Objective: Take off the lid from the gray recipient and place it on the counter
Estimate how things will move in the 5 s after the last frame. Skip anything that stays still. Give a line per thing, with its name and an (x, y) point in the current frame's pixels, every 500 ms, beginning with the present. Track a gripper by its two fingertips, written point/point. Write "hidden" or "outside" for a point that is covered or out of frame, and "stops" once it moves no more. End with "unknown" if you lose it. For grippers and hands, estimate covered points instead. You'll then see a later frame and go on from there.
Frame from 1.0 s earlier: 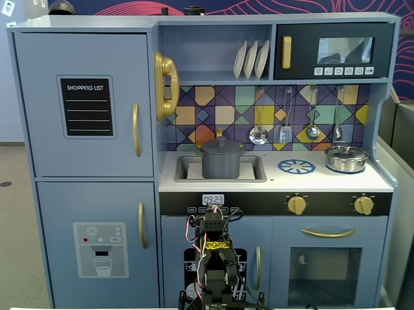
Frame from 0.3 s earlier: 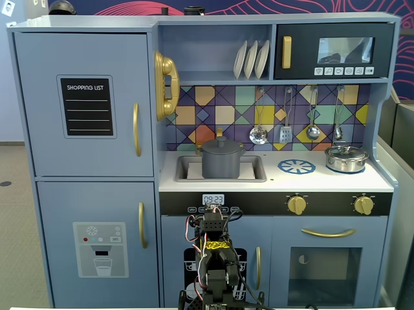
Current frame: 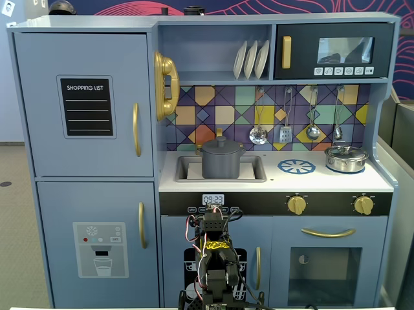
gray pot lid: (221, 146) (221, 146) (221, 146) (221, 146) (221, 146) (221, 146) (221, 146) (218, 135) (246, 132) (272, 147) (290, 163)
black robot gripper: (212, 227)/(217, 227) (215, 176)/(224, 176) (215, 147)/(235, 143) (216, 145)/(235, 143) (216, 143)/(235, 142) (217, 142)/(234, 142) (218, 141)/(227, 141) (215, 130)/(222, 130) (242, 128)/(249, 128) (267, 142)/(274, 143) (286, 158)/(294, 159)

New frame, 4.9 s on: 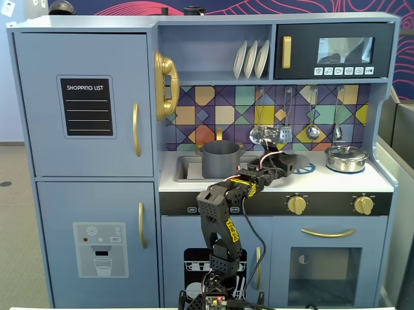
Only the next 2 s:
gray pot lid: (290, 161) (290, 170) (290, 174) stops
black robot gripper: (286, 156)/(293, 158) (287, 164)/(296, 166) (284, 163)/(298, 161) (236, 166)/(254, 171) (215, 216)/(223, 218)

